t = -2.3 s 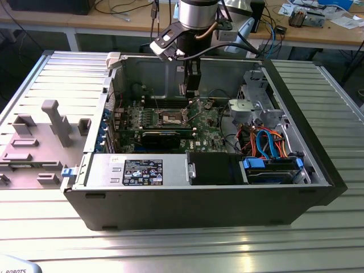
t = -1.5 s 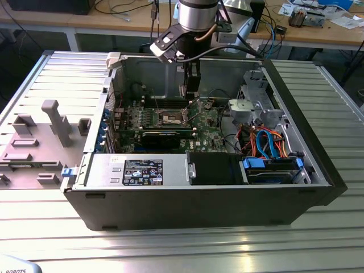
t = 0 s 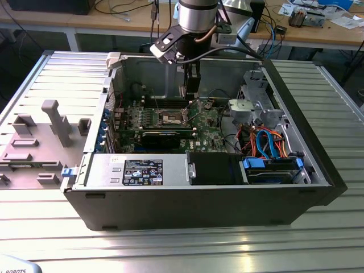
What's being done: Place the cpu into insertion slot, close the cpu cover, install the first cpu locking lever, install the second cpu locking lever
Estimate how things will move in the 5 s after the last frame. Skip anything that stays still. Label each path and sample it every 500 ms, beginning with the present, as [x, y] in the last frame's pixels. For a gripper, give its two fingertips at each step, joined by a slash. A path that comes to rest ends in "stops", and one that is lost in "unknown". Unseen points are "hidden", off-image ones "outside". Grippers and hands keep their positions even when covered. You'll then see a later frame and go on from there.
cpu chip: [188, 92] [188, 93] [188, 94] [188, 94] [188, 96] [188, 97] [187, 99] stops
gripper: [189, 100]/[188, 89] [189, 100]/[188, 89] [189, 101]/[188, 90] [189, 102]/[188, 91] [189, 103]/[187, 92] [188, 104]/[187, 93] [188, 104]/[187, 93] [188, 106]/[187, 95] stops

